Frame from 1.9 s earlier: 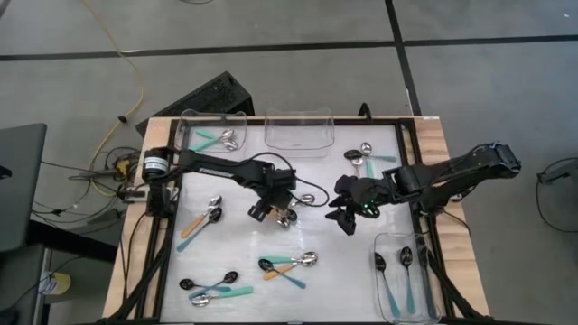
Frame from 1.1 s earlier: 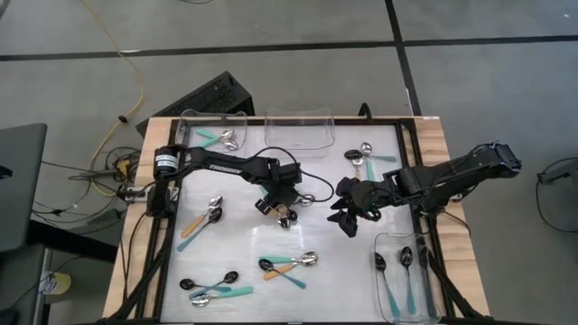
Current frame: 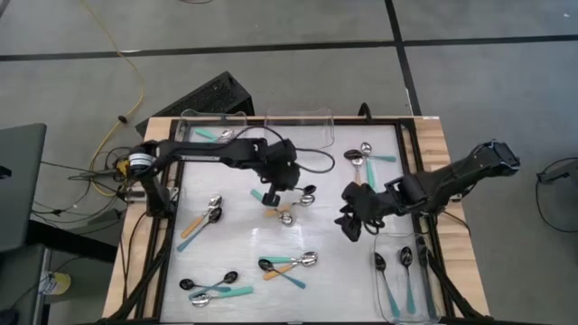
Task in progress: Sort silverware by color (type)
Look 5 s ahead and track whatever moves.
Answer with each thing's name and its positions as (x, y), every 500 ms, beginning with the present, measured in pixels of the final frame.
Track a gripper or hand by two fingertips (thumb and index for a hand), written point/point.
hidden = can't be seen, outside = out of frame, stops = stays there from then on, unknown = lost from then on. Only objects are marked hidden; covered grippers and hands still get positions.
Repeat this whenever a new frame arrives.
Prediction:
small black spoon with blue handle: (294, 188) (295, 171) (287, 172) (294, 177) (315, 188) (335, 198) (390, 268) (397, 292) (397, 294) (398, 289) (401, 285)
robot's left gripper: (293, 191)/(293, 191) (295, 157)/(295, 157) (290, 163)/(290, 163) (288, 164)/(288, 164) (288, 169)/(288, 169) (280, 163)/(282, 177) (268, 152)/(271, 167) (274, 151)/(275, 166) (271, 161)/(272, 175) (270, 165)/(270, 180) (255, 180)/(255, 194)
robot's right gripper: (334, 221)/(340, 211) (313, 187)/(320, 179) (306, 158)/(314, 151) (292, 154)/(301, 148) (297, 154)/(298, 153) (331, 162)/(332, 162) (385, 252)/(385, 251) (386, 273)/(386, 272) (385, 270)/(386, 268) (388, 272)/(394, 268) (374, 242)/(377, 237)

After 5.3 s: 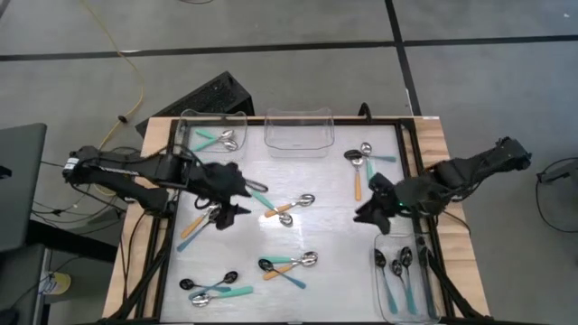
silver spoon with green handle: (272, 207) (272, 207) (272, 207) (272, 207) (272, 207) (271, 208) (271, 201) (251, 161) (222, 129) (221, 140) (220, 139)
robot's left gripper: (251, 196)/(251, 210) (246, 221)/(245, 233) (251, 217)/(250, 230) (264, 216)/(262, 229) (272, 197)/(269, 209) (268, 199)/(263, 210) (264, 202)/(263, 204) (246, 153)/(245, 155) (212, 128)/(213, 130) (207, 130)/(211, 139) (231, 162)/(234, 171)
robot's right gripper: (354, 219)/(355, 212) (325, 209)/(326, 200) (309, 201)/(312, 193) (314, 197)/(316, 188) (318, 201)/(321, 193) (318, 202)/(321, 193) (317, 200)/(320, 192) (315, 194)/(319, 186) (311, 188)/(315, 180) (311, 189)/(314, 181) (312, 192)/(316, 184)

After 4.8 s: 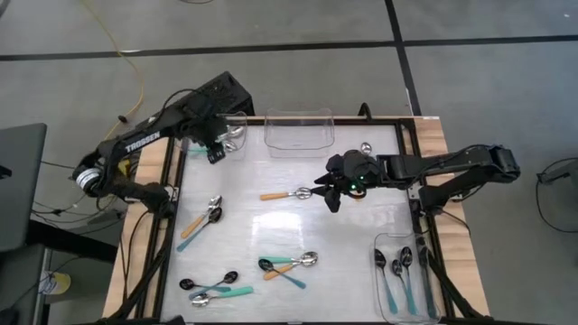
silver spoon with orange handle: (286, 195) (286, 195) (286, 195) (286, 195) (300, 181) (294, 117) (299, 132) (291, 135) stops
robot's left gripper: (219, 142)/(223, 151) (263, 184)/(263, 195) (288, 188)/(289, 199) (285, 197)/(285, 203) (298, 180)/(298, 182) (295, 122)/(295, 124) (298, 131)/(298, 134) (296, 116)/(298, 128) (253, 112)/(258, 126) (214, 119)/(222, 129) (216, 122)/(224, 133)
robot's right gripper: (311, 190)/(314, 182) (314, 192)/(318, 184) (326, 211)/(330, 202) (326, 209)/(330, 200) (326, 206)/(330, 198) (325, 202)/(330, 194) (327, 201)/(332, 193) (352, 178)/(358, 170) (369, 164)/(372, 155) (364, 159)/(365, 151) (363, 156)/(365, 149)

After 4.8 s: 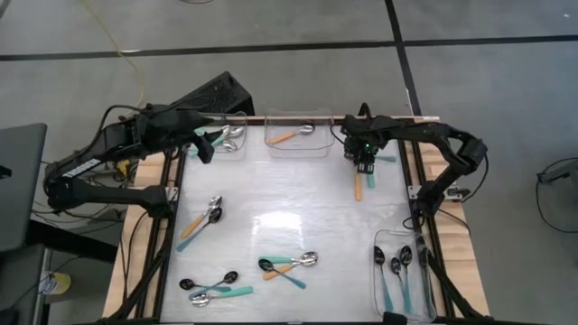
black spoon with blue handle: (201, 229) (201, 229) (201, 229) (201, 229) (211, 227) (238, 221) (273, 200) (275, 191) (275, 191) (314, 217) (353, 243)
robot's left gripper: (213, 120)/(222, 130) (218, 167)/(222, 177) (206, 222)/(211, 232) (203, 223)/(209, 233) (204, 230)/(206, 235) (234, 220)/(234, 221) (279, 196)/(279, 196) (278, 187)/(278, 187) (277, 188)/(277, 188) (276, 188)/(276, 189) (263, 194)/(265, 204)
robot's right gripper: (365, 159)/(366, 152) (355, 163)/(359, 157) (345, 187)/(348, 180) (343, 187)/(347, 180) (344, 193)/(347, 186) (351, 226)/(354, 219) (321, 197)/(325, 193) (291, 177)/(300, 171) (278, 180)/(290, 171) (282, 176)/(282, 176) (331, 192)/(331, 192)

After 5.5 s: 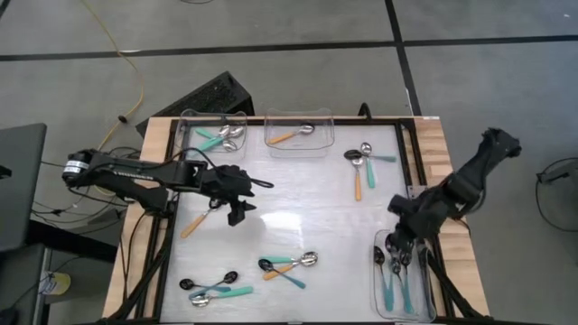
silver spoon with orange handle: (201, 217) (201, 217) (201, 217) (227, 198) (268, 166) (299, 127) (297, 139) (298, 147) stops
silver spoon with orange handle: (358, 178) (358, 178) (358, 178) (358, 178) (358, 178) (358, 178) (358, 178) (358, 178) (357, 178) (356, 179) (341, 173)
human hand: outside outside outside outside outside (274, 311)/(262, 309) (270, 307)/(259, 307) (264, 320)/(254, 311) outside outside outside
robot's left gripper: (254, 196)/(256, 207) (217, 205)/(223, 214) (201, 211)/(208, 219) (212, 214)/(212, 215) (278, 154)/(278, 155) (298, 123)/(298, 124) (294, 126)/(296, 133) (274, 111)/(279, 122) (260, 134)/(265, 146) (251, 145)/(257, 155) (250, 147)/(255, 158)
robot's right gripper: (390, 240)/(391, 240) (400, 246)/(403, 242) (402, 255)/(409, 247) (396, 254)/(401, 247) (384, 239)/(386, 231) (359, 214)/(364, 204) (354, 200)/(360, 191) (351, 174)/(360, 169) (353, 173)/(360, 170) (353, 180)/(359, 178) (350, 195)/(352, 194)

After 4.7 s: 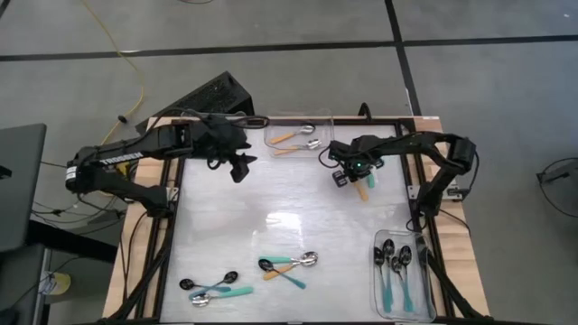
silver spoon with orange handle: (356, 180) (332, 168) (310, 148) (300, 130) (302, 140) stops
small black spoon with blue handle: (204, 286) (204, 286) (204, 286) (204, 286) (204, 286) (204, 286) (204, 286) (204, 286) (204, 286) (204, 286) (214, 260)
robot's left gripper: (250, 146)/(256, 156) (250, 147)/(254, 158) (238, 143)/(243, 154) (238, 145)/(242, 156) (239, 149)/(243, 161) (238, 153)/(242, 165) (225, 209)/(225, 221) (212, 271)/(207, 283) (198, 285)/(193, 296) (200, 281)/(196, 289) (205, 265)/(205, 265)
robot's right gripper: (353, 182)/(356, 181) (341, 194)/(343, 193) (305, 125)/(306, 126) (297, 124)/(298, 126) (299, 118)/(300, 125) (284, 116)/(288, 118) (344, 155)/(350, 149) (345, 165)/(349, 157) (344, 168)/(348, 159) (344, 167)/(348, 159) (343, 181)/(347, 173)

